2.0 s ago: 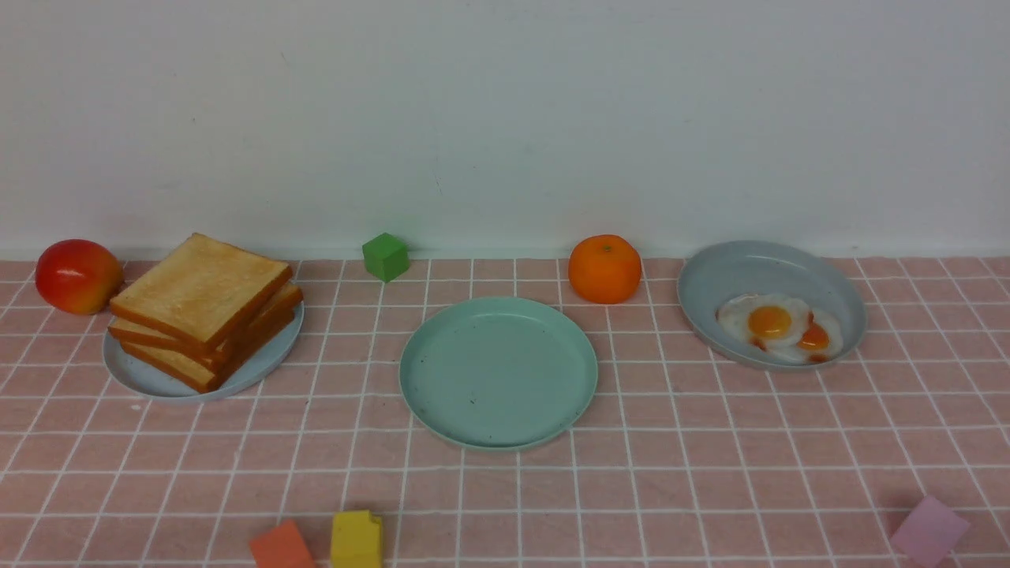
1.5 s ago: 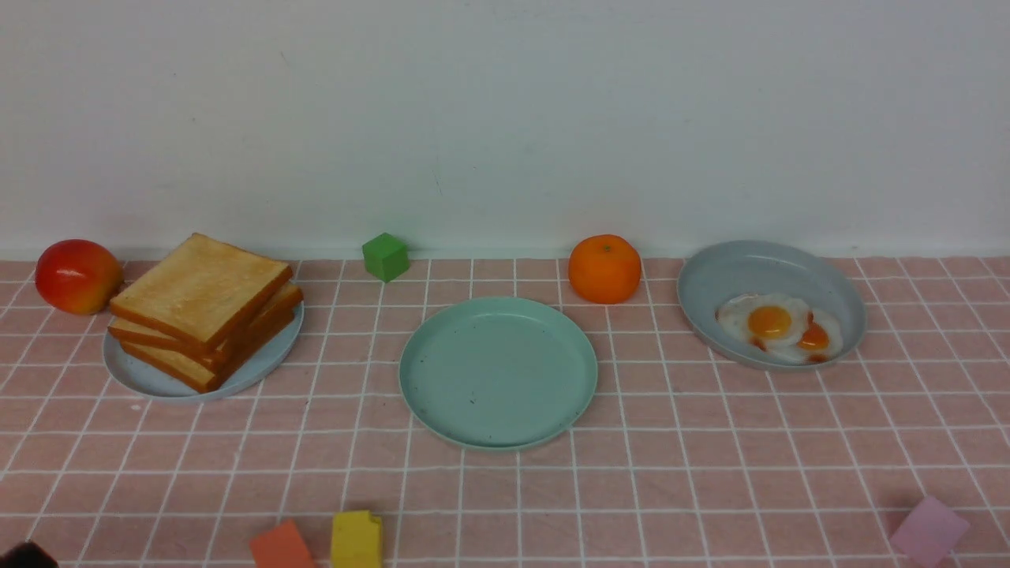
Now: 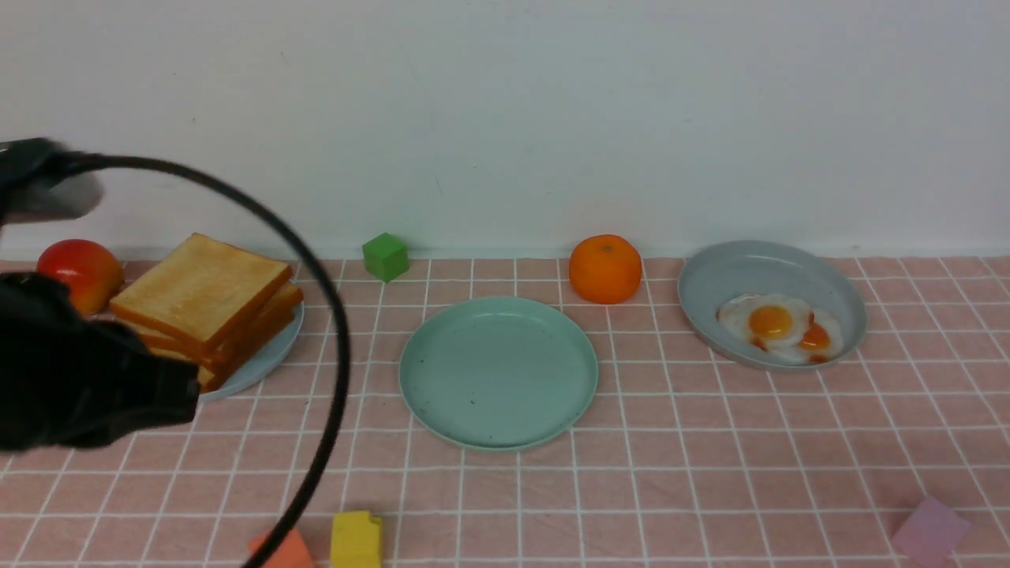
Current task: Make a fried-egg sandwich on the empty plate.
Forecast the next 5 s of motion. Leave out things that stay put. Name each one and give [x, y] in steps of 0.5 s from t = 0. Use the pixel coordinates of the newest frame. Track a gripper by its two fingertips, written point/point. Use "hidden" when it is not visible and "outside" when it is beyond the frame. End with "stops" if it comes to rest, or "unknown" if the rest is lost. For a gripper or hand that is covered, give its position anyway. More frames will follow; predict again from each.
toast slice: [200, 292] [200, 292] [200, 292] [201, 290] [247, 299] [360, 325] [472, 350] [487, 362] stops
robot's left gripper: [183, 400]/[183, 400] [201, 321]/[201, 321] [196, 301]/[220, 312] [211, 299]/[246, 317] [227, 310]/[240, 316] [243, 214]/[250, 217] [495, 359]/[500, 364] [509, 377]/[517, 385] [516, 307]/[554, 333] [278, 263]/[278, 263] [94, 388]/[94, 388]
robot's right gripper: outside outside outside outside outside outside outside outside outside [843, 376]/[875, 367] [843, 312]/[873, 317]

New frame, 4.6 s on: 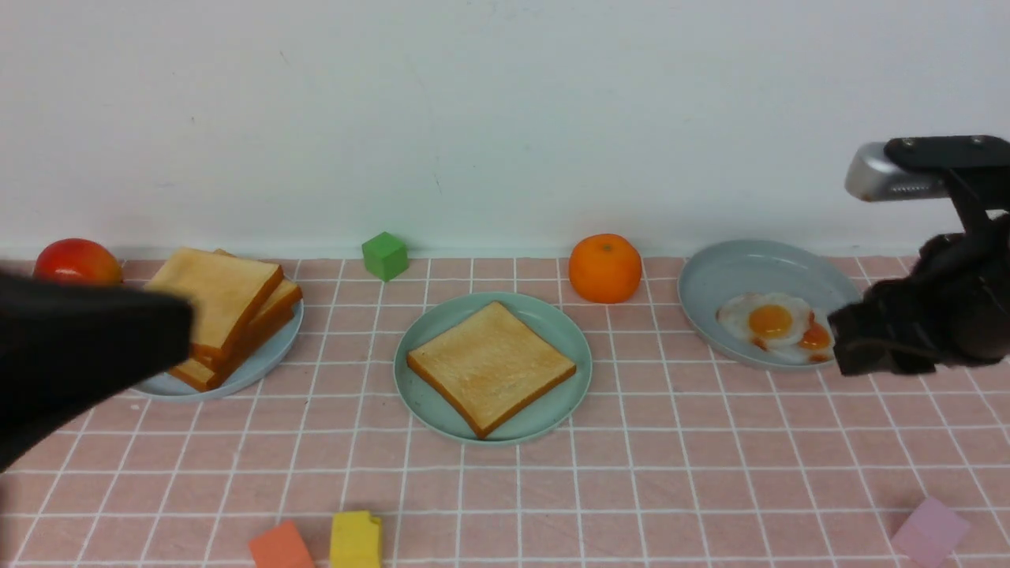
fried egg: [764, 320] [764, 320] [764, 320] [764, 320] [764, 320] [764, 320] [764, 320] [760, 320] [764, 311] [668, 258] [495, 328]
robot's left gripper: [189, 322]/[189, 322] [97, 373]/[97, 373] [82, 294]/[82, 294] [81, 291]/[81, 291] [81, 303]/[81, 303] [87, 327]/[87, 327] [86, 329]/[86, 329] [85, 328]/[87, 329] [85, 328]/[87, 330] [76, 354]/[79, 357] [67, 366]/[72, 370]
robot's right gripper: [838, 361]/[870, 356] [839, 296]/[870, 304] [786, 290]/[818, 302] [774, 289]/[804, 302] [783, 286]/[798, 292] [793, 294]/[830, 306] [779, 301]/[822, 319] [776, 307]/[803, 319] [785, 304]/[796, 309] [740, 202]/[747, 205] [498, 311]/[505, 314]

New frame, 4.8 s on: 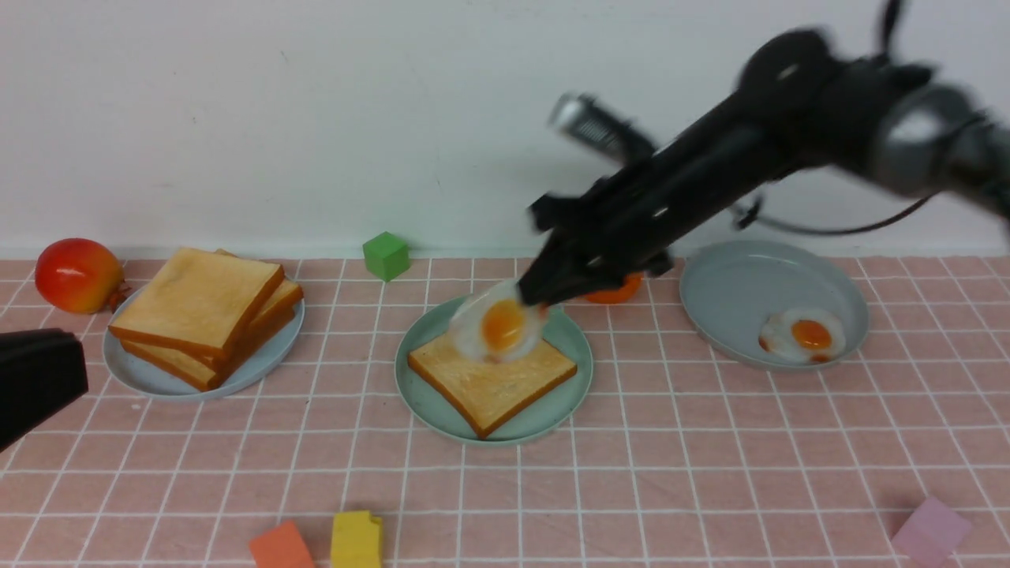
fried egg: [497, 323] [491, 336] [485, 349] stops
toast slice: [196, 303] [196, 303] [196, 303] [196, 303] [196, 303] [196, 303] [196, 303] [194, 301] [184, 259] [313, 228] [453, 326]
robot's left gripper: [72, 357]/[76, 360] [67, 376]/[73, 381] [66, 379]/[73, 385] [76, 388]/[82, 393] [233, 406]/[233, 406] [195, 331]/[195, 331] [220, 291]/[257, 297] [236, 302]/[259, 307] [236, 274]/[236, 274] [340, 206]/[340, 206] [503, 337]/[503, 337]
robot's right gripper: [528, 291]/[535, 293] [490, 320]/[497, 323] [497, 322]/[512, 329] [587, 276]/[631, 282] [844, 207]/[844, 207] outside outside outside outside outside outside

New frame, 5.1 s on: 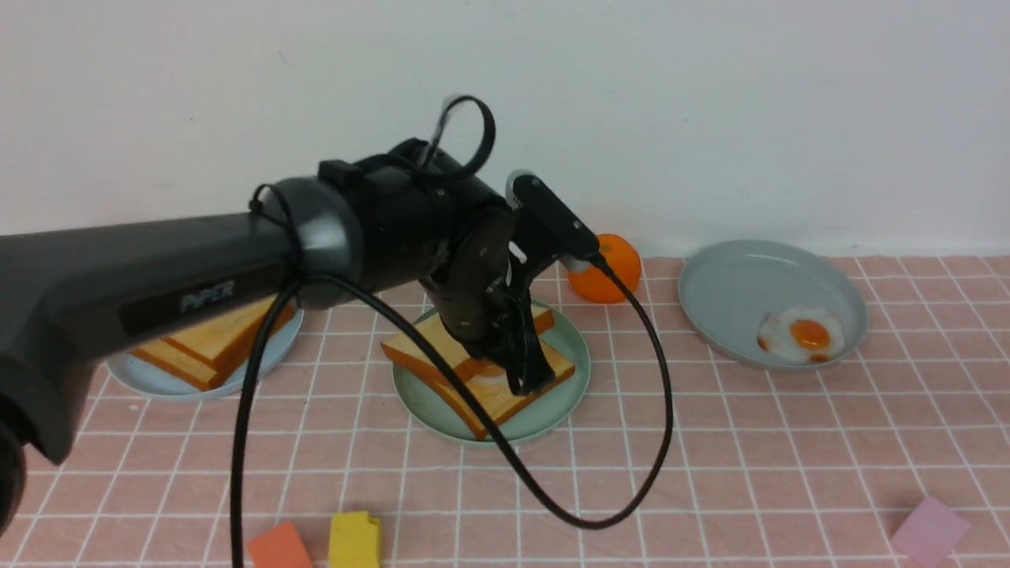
robot's left gripper: [502, 343]/[502, 343] [512, 363]/[512, 363] [517, 362]/[518, 363] [512, 356]/[531, 377] [491, 174]/[491, 174] [181, 338]/[181, 338] [165, 461]/[165, 461] [167, 466]/[167, 466] [168, 471]/[168, 471] stops

